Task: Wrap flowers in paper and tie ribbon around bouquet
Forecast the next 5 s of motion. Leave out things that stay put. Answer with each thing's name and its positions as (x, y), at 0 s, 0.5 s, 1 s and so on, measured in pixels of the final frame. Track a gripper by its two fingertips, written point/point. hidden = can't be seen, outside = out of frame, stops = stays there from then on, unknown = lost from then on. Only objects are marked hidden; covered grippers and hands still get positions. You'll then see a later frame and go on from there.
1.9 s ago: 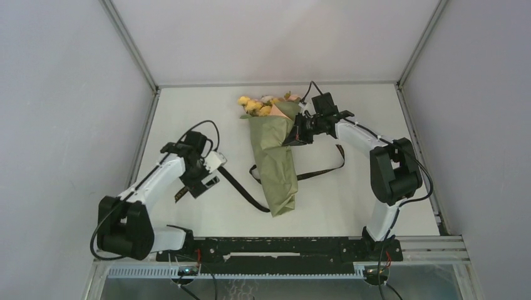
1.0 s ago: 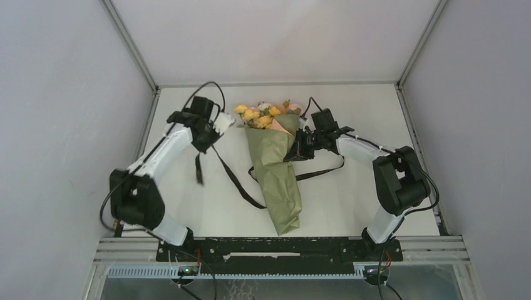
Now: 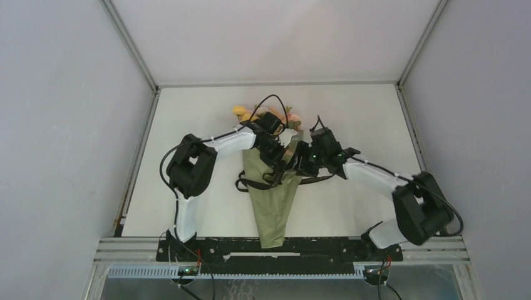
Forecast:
black ribbon: (275, 178) (274, 178) (286, 175) (296, 173) (273, 176) (272, 174) (271, 172) (270, 171) (271, 171) (272, 173) (273, 175)
robot's left gripper: (278, 170)/(278, 170) (279, 170)/(279, 170) (278, 170)/(278, 170) (278, 169)/(278, 169) (275, 166)/(275, 166) (267, 161)/(267, 161) (255, 176)/(255, 176) (280, 151)/(280, 151) (265, 121)/(273, 136) (249, 142)/(260, 149) (262, 149)/(267, 151)
robot's right gripper: (286, 169)/(296, 173) (326, 169)/(344, 176) (353, 164)/(353, 164) (392, 95)/(392, 95) (269, 168)/(269, 168) (279, 175)/(279, 175) (270, 157)/(270, 157) (264, 159)/(264, 159) stops

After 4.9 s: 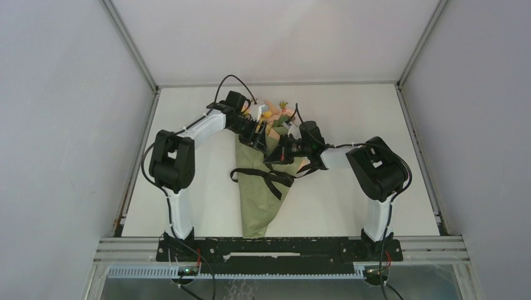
robot's left gripper: (260, 149)/(268, 151) (264, 161)/(264, 161) (257, 149)/(263, 154) (258, 145)/(258, 160) (263, 159)/(263, 159) (254, 160)/(254, 160) (252, 158)/(252, 158) (248, 163)/(248, 163) (248, 164)/(248, 164) (246, 166)/(246, 166) (238, 169)/(238, 169)
robot's right gripper: (264, 161)/(264, 161) (265, 162)/(265, 162) (267, 162)/(267, 162) (267, 162)/(267, 162) (267, 162)/(267, 162) (274, 161)/(282, 161) (281, 178)/(292, 174) (292, 162)/(302, 160) (294, 172)/(302, 172) (293, 166)/(293, 166) (276, 148)/(276, 148)

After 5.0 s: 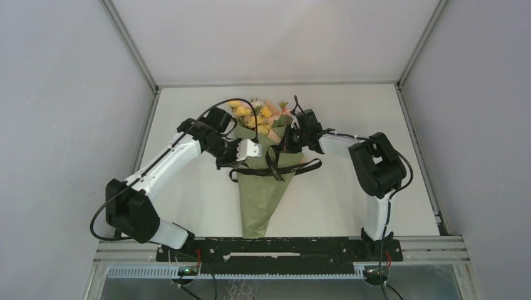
black ribbon: (275, 168) (266, 164) (266, 169) (268, 170) (269, 171) (269, 168) (267, 168) (264, 169) (262, 170) (259, 170) (256, 170)
robot's left gripper: (238, 167)/(238, 167) (225, 129)/(225, 129) (238, 147)/(241, 164) (265, 165)/(262, 185) (261, 179)/(261, 179) (269, 165)/(269, 165) (272, 155)/(272, 155) (270, 157)/(270, 157) (269, 158)/(269, 158) (263, 161)/(263, 161) (261, 157)/(261, 157)
robot's right gripper: (277, 150)/(277, 150) (280, 163)/(280, 163) (279, 166)/(279, 166) (283, 163)/(283, 163) (280, 161)/(280, 161) (279, 171)/(279, 171) (279, 182)/(283, 183) (298, 163)/(304, 166) (277, 170)/(285, 168) (271, 171)/(278, 168) (275, 185)/(278, 183)

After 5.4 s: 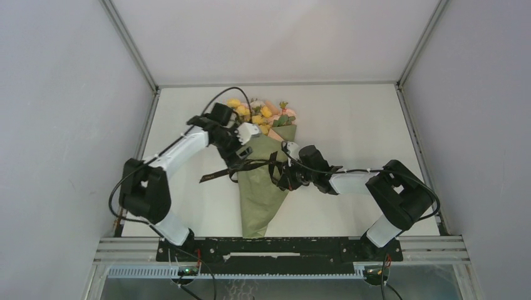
black ribbon: (254, 171) (255, 170) (255, 169) (256, 166) (257, 164) (259, 161) (261, 149) (268, 161) (268, 179) (261, 179) (267, 172)
robot's left gripper: (233, 152)/(241, 167) (201, 170)/(206, 185) (200, 173)/(200, 173) (200, 154)/(200, 154) (211, 148)/(211, 148) (213, 148)/(213, 148) (218, 148)/(218, 148) (124, 190)/(124, 190) (117, 184)/(117, 184) (155, 156)/(155, 156) (190, 128)/(190, 128)
robot's right gripper: (277, 184)/(277, 184) (277, 184)/(277, 184) (278, 181)/(278, 181) (280, 170)/(280, 170) (265, 143)/(265, 143) (263, 137)/(263, 137) (260, 136)/(260, 136) (401, 157)/(401, 157) (395, 166)/(395, 166) (361, 153)/(366, 160) (288, 178)/(305, 167)

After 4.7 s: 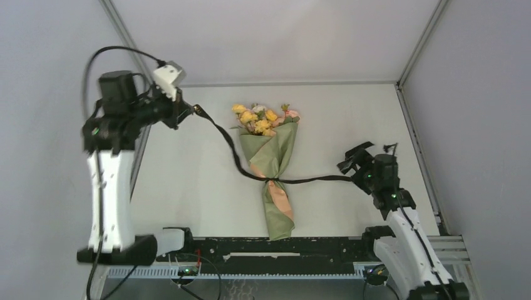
black ribbon: (264, 172) (270, 172) (276, 173) (282, 176) (287, 178) (288, 178) (284, 179) (278, 179) (267, 179) (253, 179) (243, 186)
robot's left gripper: (193, 109)/(193, 109) (196, 133)/(196, 133) (185, 134)/(185, 134) (187, 165)/(201, 176) (233, 179)/(240, 198) (258, 166)/(266, 175) (267, 169)/(267, 169) (265, 175)/(265, 175) (267, 181)/(267, 181) (262, 185)/(262, 185) (261, 185)/(261, 185)
robot's right gripper: (339, 165)/(354, 177) (250, 191)/(259, 171) (235, 187)/(241, 166) (242, 166)/(242, 166) (255, 168)/(255, 168) (261, 164)/(261, 164) (278, 164)/(287, 164) (332, 169)/(347, 175) (299, 147)/(299, 147) (222, 165)/(227, 162) (266, 171)/(281, 163)

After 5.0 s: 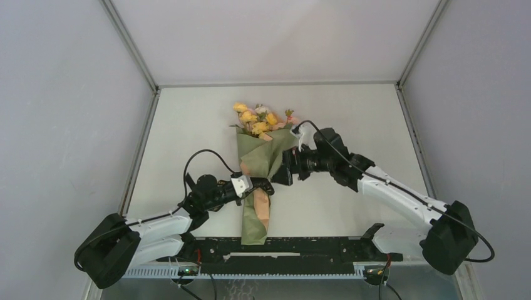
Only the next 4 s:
robot's left gripper: (261, 185)/(261, 185) (260, 185)/(260, 185) (260, 185)/(260, 185) (253, 184)/(260, 195) (240, 184)/(250, 190) (227, 190)/(239, 194) (219, 195)/(232, 194) (229, 196)/(229, 196) (237, 204)/(237, 204)
robot's right gripper: (271, 179)/(284, 172) (265, 192)/(273, 189) (265, 190)/(266, 190) (270, 184)/(270, 184) (273, 183)/(274, 183) (270, 190)/(276, 189) (269, 192)/(274, 191) (269, 193)/(271, 192) (269, 189)/(269, 189)

